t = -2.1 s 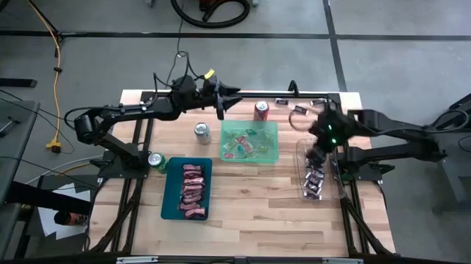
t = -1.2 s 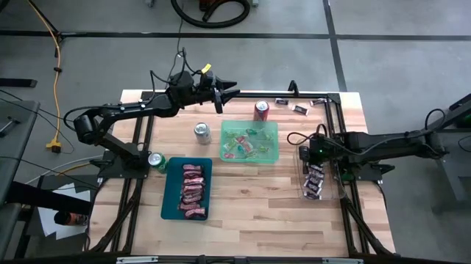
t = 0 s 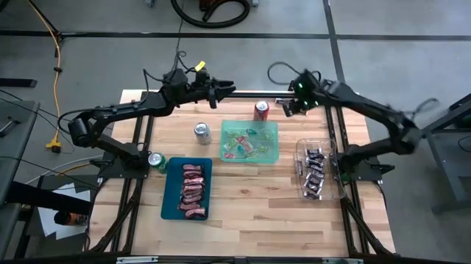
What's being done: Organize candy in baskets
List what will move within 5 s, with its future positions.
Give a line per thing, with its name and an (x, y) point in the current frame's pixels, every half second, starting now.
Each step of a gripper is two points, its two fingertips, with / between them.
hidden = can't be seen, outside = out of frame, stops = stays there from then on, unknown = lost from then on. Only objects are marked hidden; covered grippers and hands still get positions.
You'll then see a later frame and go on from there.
dark wrapped candy bar: (282, 101) (282, 101) (282, 95) (281, 89) (281, 85) (291, 108) (308, 156) (316, 178) (322, 186) (326, 191) (327, 192)
robot's left gripper: (234, 83)/(236, 88) (222, 75)/(223, 81) stops
robot's right gripper: (290, 107)/(297, 104) (285, 103)/(292, 101) (283, 105)/(289, 101) (286, 103)/(287, 103) (285, 85)/(285, 85) (290, 103)/(290, 103) (323, 164)/(323, 164) (326, 184)/(326, 184) (327, 188)/(328, 188) (330, 191)/(331, 191) (322, 191)/(330, 187)

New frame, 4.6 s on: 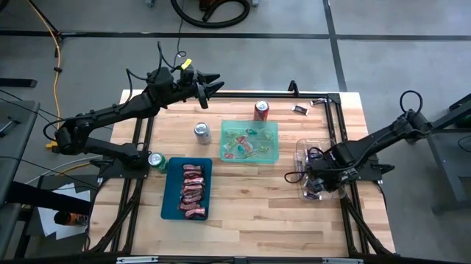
dark wrapped candy bar: (300, 110) (300, 110) (300, 110) (300, 110) (300, 110) (300, 111) hidden (305, 132) (308, 151) (306, 159) (304, 157)
robot's right gripper: (330, 192)/(333, 191) (312, 185)/(321, 182) (287, 115)/(296, 114) (292, 106)/(300, 103) (296, 113)/(302, 107) (297, 114)/(298, 113) (289, 104)/(289, 104) (301, 121)/(301, 121) (317, 151)/(317, 151) (304, 158)/(304, 158) (305, 154)/(308, 154)

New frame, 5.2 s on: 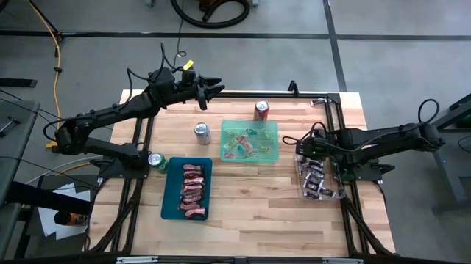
dark wrapped candy bar: (318, 102) (318, 102) (318, 102) (318, 102) (318, 102) (317, 103) hidden (271, 71) (249, 106) (254, 108) (295, 153)
robot's left gripper: (221, 80)/(224, 86) (221, 80)/(224, 86) (221, 80)/(224, 86) (218, 83)/(222, 89) (200, 82)/(205, 87) (198, 83)/(202, 87) (197, 83)/(201, 88) (203, 74)/(206, 80) (234, 100)/(235, 109) (235, 99)/(236, 108) (232, 91)/(234, 99)
robot's right gripper: (303, 153)/(309, 155) (297, 127)/(304, 128) (309, 94)/(319, 95) (310, 95)/(317, 100) (315, 98)/(320, 104) (318, 105)/(321, 107) (311, 84)/(311, 84) (273, 76)/(273, 76) (252, 108)/(252, 108) (256, 108)/(256, 108) (307, 162)/(307, 162)

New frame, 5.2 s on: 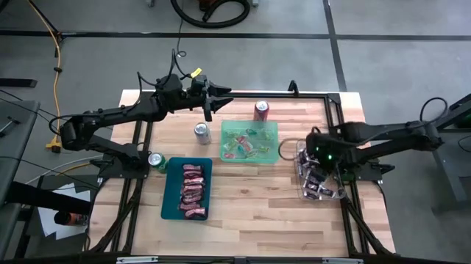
dark wrapped candy bar: (311, 172) (311, 177) (308, 181) stops
robot's left gripper: (231, 91)/(233, 98) (231, 90)/(233, 98) (230, 90)/(232, 97) (216, 83)/(217, 90) (210, 108)/(210, 109) (188, 116)/(188, 116) (186, 129)/(186, 129) (184, 128)/(184, 128) (185, 128)/(185, 128) (185, 128)/(185, 129) (191, 134)/(191, 134)
robot's right gripper: (319, 179)/(319, 179) (314, 179)/(315, 178) (306, 176)/(309, 172) (282, 125)/(284, 119) (282, 111)/(282, 111) (283, 111)/(283, 111) (286, 112)/(286, 112) (303, 123)/(303, 123) (304, 124)/(304, 124) (296, 131)/(296, 131) (296, 147)/(296, 147)

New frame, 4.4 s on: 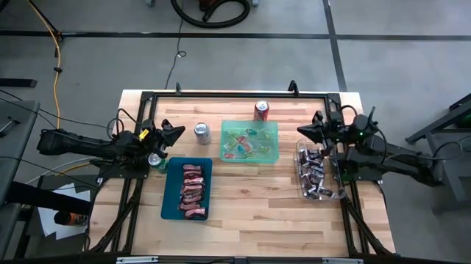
robot's left gripper: (186, 129)/(186, 129) (190, 132)/(190, 132) (193, 139)/(193, 139) (191, 146)/(191, 146) (187, 141)/(187, 141) (185, 141)/(185, 141) (185, 142)/(185, 142) (185, 154)/(185, 154) (186, 150)/(186, 150) stops
robot's right gripper: (297, 129)/(297, 129) (295, 145)/(295, 145) (296, 150)/(296, 150) stops

